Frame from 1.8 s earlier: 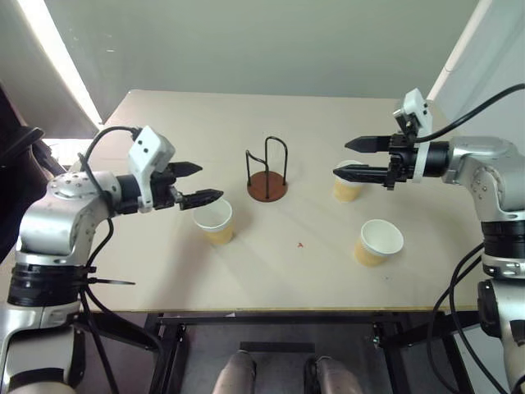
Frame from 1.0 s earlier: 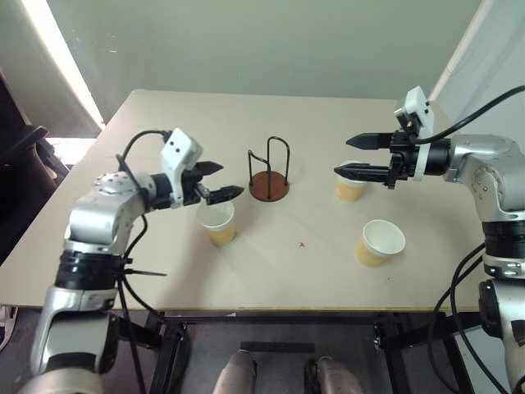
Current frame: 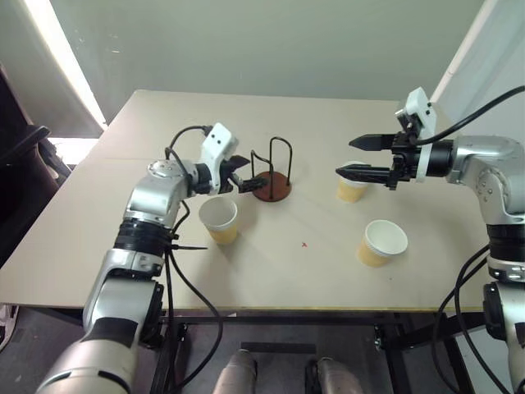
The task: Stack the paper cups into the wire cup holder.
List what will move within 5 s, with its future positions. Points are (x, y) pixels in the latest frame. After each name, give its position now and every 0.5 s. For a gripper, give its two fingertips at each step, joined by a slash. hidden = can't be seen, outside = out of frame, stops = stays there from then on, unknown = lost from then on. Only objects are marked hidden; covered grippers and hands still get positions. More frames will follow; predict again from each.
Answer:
wire cup holder with wooden base: (272, 172) (272, 172) (278, 176) (283, 181) (293, 188) (298, 214) (313, 226) stops
yellow paper cup: (382, 243) (382, 243) (384, 244) (386, 244) stops
left gripper: (250, 161)/(268, 181) (266, 163)/(283, 184) (276, 169)/(288, 184) (286, 175)/(294, 184) (299, 185)/(303, 189) (302, 212)/(305, 217) (315, 223)/(317, 229) (312, 220)/(310, 238) (310, 217)/(302, 247) (296, 211)/(288, 246) (273, 195)/(269, 232)
right gripper: (349, 144)/(336, 171) (349, 143)/(336, 171) (354, 146)/(340, 174) (359, 149)/(345, 178) (371, 163)/(358, 192) (382, 171)/(372, 204) (386, 179)/(376, 213) (385, 184)/(376, 219) (384, 189)/(377, 225) (371, 176)/(362, 213) (359, 154)/(345, 189)

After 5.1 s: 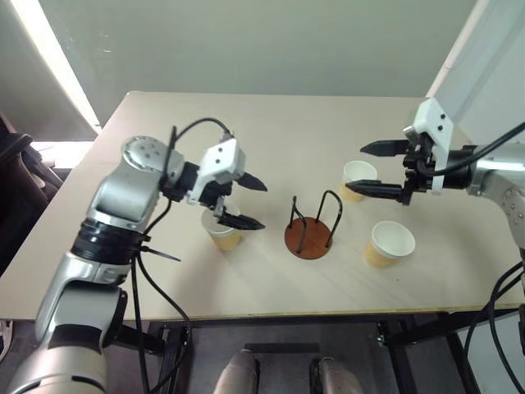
wire cup holder with wooden base: (313, 227) (307, 227) (304, 227) (304, 227) (303, 227) (302, 226) (301, 226) stops
yellow paper cup: (359, 181) (352, 180) (349, 179) (347, 177) (339, 168) (322, 169) (314, 180) (307, 204) (303, 219) stops
yellow paper cup: (222, 227) (217, 227) (215, 227) (213, 228) (212, 229) (212, 228) (212, 227) (212, 227) (211, 227) (209, 228) (207, 228)
yellow paper cup: (390, 244) (383, 242) (381, 241) (381, 241) (381, 241) (379, 240) (378, 240) stops
left gripper: (267, 190)/(266, 227) (254, 172)/(259, 209) (249, 168)/(256, 205) (244, 171)/(250, 209) (235, 179)/(241, 215) (237, 181)/(242, 217) (237, 183)/(241, 219) (230, 184)/(234, 221) (219, 188)/(220, 226) (213, 190)/(215, 227) (206, 193)/(209, 227)
right gripper: (359, 149)/(345, 185) (355, 148)/(345, 184) (351, 167)/(344, 195) (348, 176)/(343, 192) (341, 175)/(337, 182) (328, 178)/(324, 188) (319, 183)/(317, 198) (302, 177)/(309, 204) (297, 157)/(306, 194) (309, 151)/(316, 189) (321, 146)/(327, 184)

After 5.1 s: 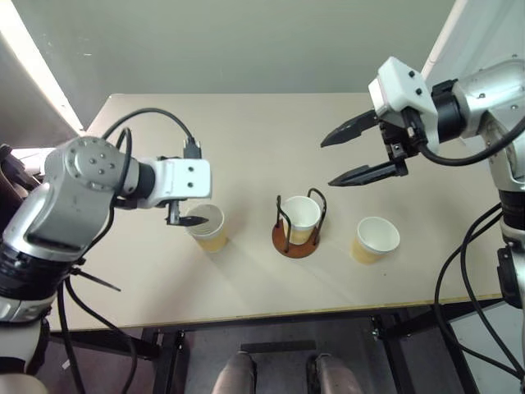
wire cup holder with wooden base: (297, 226) (297, 226) (297, 226) (297, 226) (299, 226) (299, 226) (303, 227) (306, 229) (311, 234) stops
yellow paper cup: (299, 219) (299, 219) (299, 219) (299, 219) (301, 219) (301, 219) (306, 220) (310, 223) (315, 228) stops
yellow paper cup: (207, 228) (207, 228) (207, 228) (208, 224) (223, 211) (259, 153) (297, 159) (309, 180) (317, 187) (317, 179) (313, 183)
yellow paper cup: (374, 240) (374, 240) (374, 240) (374, 240) (376, 240) (376, 240) (381, 240) (385, 242) stops
left gripper: (206, 185)/(209, 220) (193, 208)/(195, 245) (191, 221)/(192, 258) (208, 230)/(208, 236) (222, 222)/(222, 227) (250, 156)/(256, 168) (288, 160)/(292, 173) (300, 179)/(302, 192) (304, 188)/(305, 201) (305, 179)/(305, 193) (299, 183)/(300, 197)
right gripper: (321, 146)/(327, 184) (321, 147)/(328, 184) (321, 147)/(328, 185) (320, 145)/(327, 184) (325, 156)/(332, 193) (345, 174)/(348, 208) (365, 162)/(363, 197) (380, 150)/(374, 186) (381, 148)/(375, 184) stops

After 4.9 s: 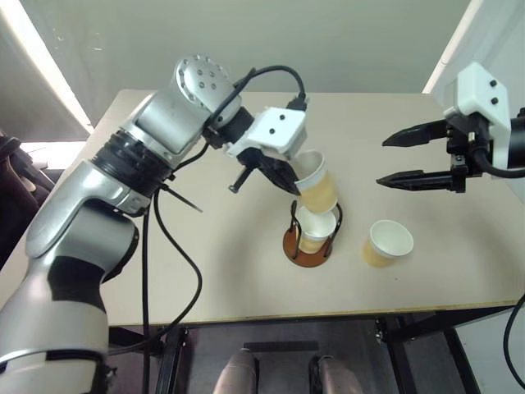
wire cup holder with wooden base: (311, 235) (311, 235) (309, 234) (309, 234) (309, 234) (310, 234) (307, 234) (304, 234) (302, 234) stops
yellow paper cup: (315, 228) (315, 228) (313, 228) (312, 228) (313, 228) (313, 228) (310, 228) (308, 228) (305, 228) stops
yellow paper cup: (313, 181) (311, 190) (310, 201) (311, 208) (313, 216) (314, 223) (311, 223) (308, 223) (306, 223) stops
yellow paper cup: (388, 243) (388, 243) (388, 243) (388, 243) (389, 244) (390, 244) (386, 242) (373, 233) (349, 161) (319, 184) (307, 201)
left gripper: (299, 181)/(300, 195) (299, 190)/(299, 203) (302, 201)/(295, 214) (306, 192)/(292, 219) (298, 172)/(285, 209) (290, 153)/(279, 197) (278, 158)/(272, 201) (257, 165)/(253, 207) (239, 173)/(237, 213) stops
right gripper: (381, 144)/(376, 181) (381, 144)/(376, 181) (381, 145)/(376, 182) (381, 160)/(377, 196) (381, 194)/(382, 230) (378, 231)/(385, 268) (385, 236)/(391, 268) (372, 241)/(369, 249) (352, 170)/(348, 180) (322, 193)/(321, 202) (310, 209)/(310, 219)

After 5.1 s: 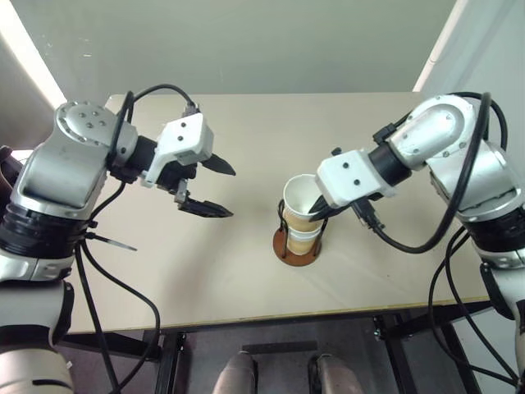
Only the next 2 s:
yellow paper cup: (305, 204) (302, 220) stops
left gripper: (235, 174)/(234, 214) (235, 176)/(235, 215) (209, 157)/(222, 188) (183, 139)/(209, 160) (164, 126)/(199, 140)
right gripper: (308, 213)/(308, 222) (290, 183)/(303, 219) (341, 163)/(339, 187) (392, 143)/(376, 155) (419, 133)/(394, 137)

